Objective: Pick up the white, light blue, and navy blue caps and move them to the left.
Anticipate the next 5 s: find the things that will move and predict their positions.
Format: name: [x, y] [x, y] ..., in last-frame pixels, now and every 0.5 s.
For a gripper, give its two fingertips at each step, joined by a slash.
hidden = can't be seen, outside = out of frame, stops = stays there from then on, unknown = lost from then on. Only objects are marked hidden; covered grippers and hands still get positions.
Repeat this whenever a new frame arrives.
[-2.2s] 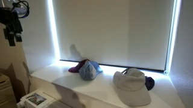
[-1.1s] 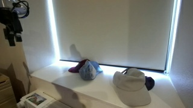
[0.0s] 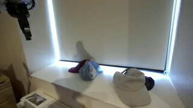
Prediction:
gripper: [30, 36]/[29, 39] [36, 47]/[43, 47] [45, 39]/[54, 38] [87, 41]/[94, 36] [94, 52]/[102, 45] [119, 57]/[127, 45] [124, 64]/[133, 53] [129, 65]/[137, 55] [129, 68]/[136, 60] [123, 75]/[128, 68] [118, 79]/[123, 72]

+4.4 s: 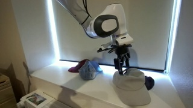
white cap: [132, 86] [132, 86] [132, 86] [132, 86] [127, 72] [121, 56] [110, 41] [89, 40] [79, 46] [72, 52] [61, 56]
gripper: [123, 74]/[128, 66] [120, 77]/[125, 70] [118, 82]/[123, 75] [119, 82]/[122, 78] [126, 75]/[127, 75] [120, 51]/[120, 51] [108, 34]/[108, 33] [88, 30]/[88, 30] [74, 40]/[74, 40] [70, 46]/[70, 46] [61, 49]/[60, 49]

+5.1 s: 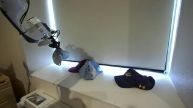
white cap: [60, 56] [58, 65] [59, 68] stops
gripper: [59, 50]/[59, 50] [61, 51]/[59, 52] [67, 49]/[62, 51] [86, 49]/[80, 51] [95, 55]/[89, 54] [110, 60]/[105, 56] [120, 67]/[114, 61] [120, 59]/[119, 50] [116, 65]/[120, 56] [117, 66]/[122, 57] [121, 72]/[128, 65]

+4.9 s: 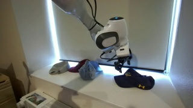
navy blue cap: [135, 80] [135, 80] [135, 80] [135, 80] [135, 80] [136, 80] [137, 78] [134, 65] [117, 48] [94, 45] [78, 48]
gripper: [121, 73]/[129, 65] [123, 72]/[132, 64] [129, 77]/[140, 71] [124, 80]/[134, 75] [129, 80]/[140, 76] [129, 81]/[137, 77] [133, 79]/[134, 78] [133, 63]/[133, 63] [113, 44]/[113, 44] [90, 41]/[90, 41] [75, 44]/[75, 44]

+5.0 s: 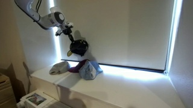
navy blue cap: [78, 48] [74, 50] [68, 52] [62, 53] [63, 58] [66, 62] stops
gripper: [75, 44]/[75, 44] [71, 47]/[71, 47] [67, 50]/[66, 50] [61, 50]/[61, 50] [63, 46]/[63, 46] [71, 49]/[68, 48] [74, 48]/[70, 47] [83, 49]/[79, 47] [84, 49]/[81, 47] [89, 62]/[85, 58] [89, 60]/[85, 57]

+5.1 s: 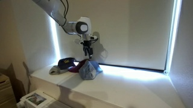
light blue cap: [90, 70] [90, 70] [90, 70] [90, 70] [92, 70] [93, 61] [87, 44] [78, 37] [70, 41] [65, 45] [59, 58]
gripper: [91, 59]/[86, 56] [91, 59]/[86, 57] [90, 68]/[86, 65] [89, 67]/[86, 65] [88, 67]/[87, 67] [92, 57]/[91, 56] [84, 37]/[84, 37] [70, 33]/[70, 32] [65, 36]/[64, 36] [62, 41]/[61, 40] [60, 44]/[56, 44]

